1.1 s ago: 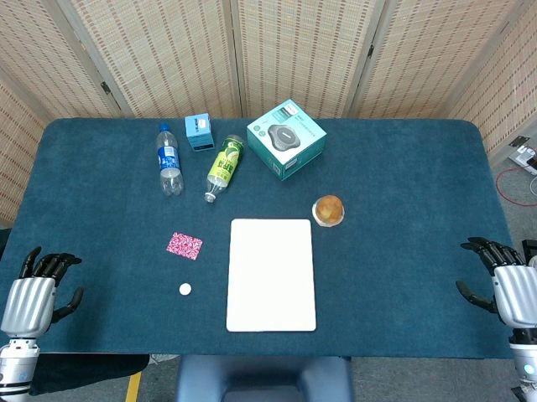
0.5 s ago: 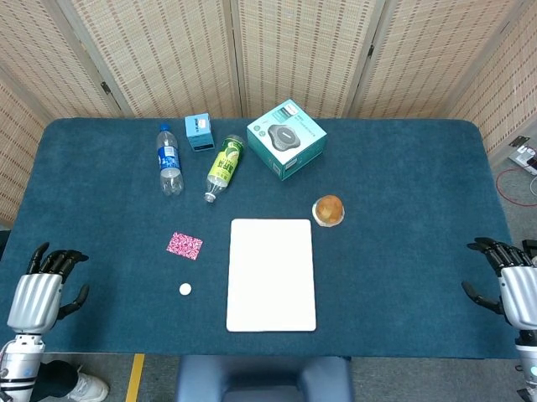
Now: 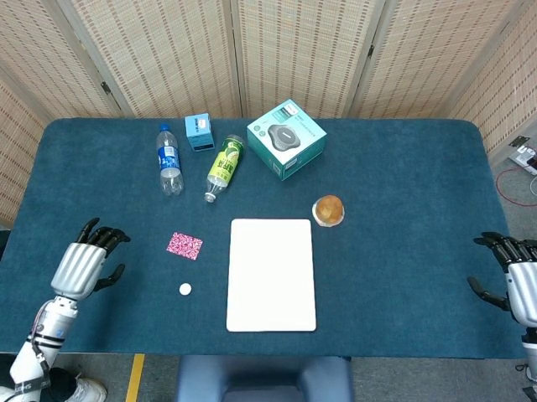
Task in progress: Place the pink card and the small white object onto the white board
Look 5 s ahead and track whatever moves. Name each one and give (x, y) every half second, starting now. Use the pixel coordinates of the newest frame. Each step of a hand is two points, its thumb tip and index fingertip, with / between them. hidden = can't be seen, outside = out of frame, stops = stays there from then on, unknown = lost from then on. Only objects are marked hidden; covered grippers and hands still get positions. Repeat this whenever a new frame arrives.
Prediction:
pink patterned card: (185, 245) (185, 245) (185, 245) (185, 245) (185, 245) (187, 246) (207, 252) (240, 265) (249, 273) stops
left robot hand: (123, 265)/(130, 240) (157, 258)/(170, 229) (171, 256)/(184, 230) (178, 257)/(190, 233) (181, 257)/(192, 235) (184, 257)/(195, 234) (202, 260)/(214, 238) (234, 271)/(250, 251) (243, 284)/(266, 256) (213, 285)/(230, 261) (187, 289)/(201, 267)
right robot hand: (468, 277)/(473, 240) (474, 280)/(480, 242) (476, 281)/(482, 243) (477, 282)/(484, 244) (478, 282)/(485, 244) (477, 281)/(484, 244) (478, 281)/(485, 244) (482, 282)/(489, 244) (483, 281)/(491, 244) (478, 279)/(485, 242) (474, 278)/(480, 241)

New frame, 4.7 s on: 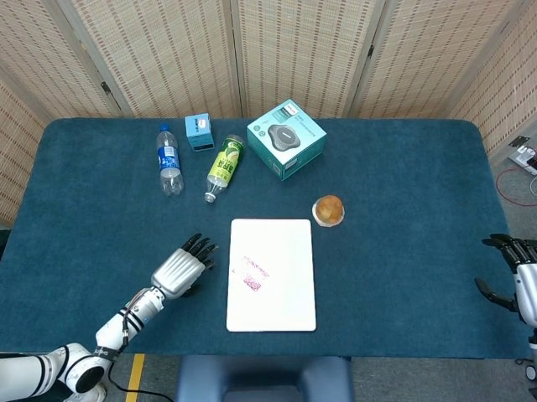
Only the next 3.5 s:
small white disc: hidden (185, 289) (185, 289) (185, 290) (191, 289) (218, 282) (246, 279) (254, 277)
left robot hand: (198, 286)/(214, 264) (180, 291)/(193, 270) (180, 295)/(191, 277) (181, 295)/(191, 279) (187, 294)/(197, 278) (214, 287)/(224, 270) (242, 283)/(252, 266) (251, 281)/(266, 258)

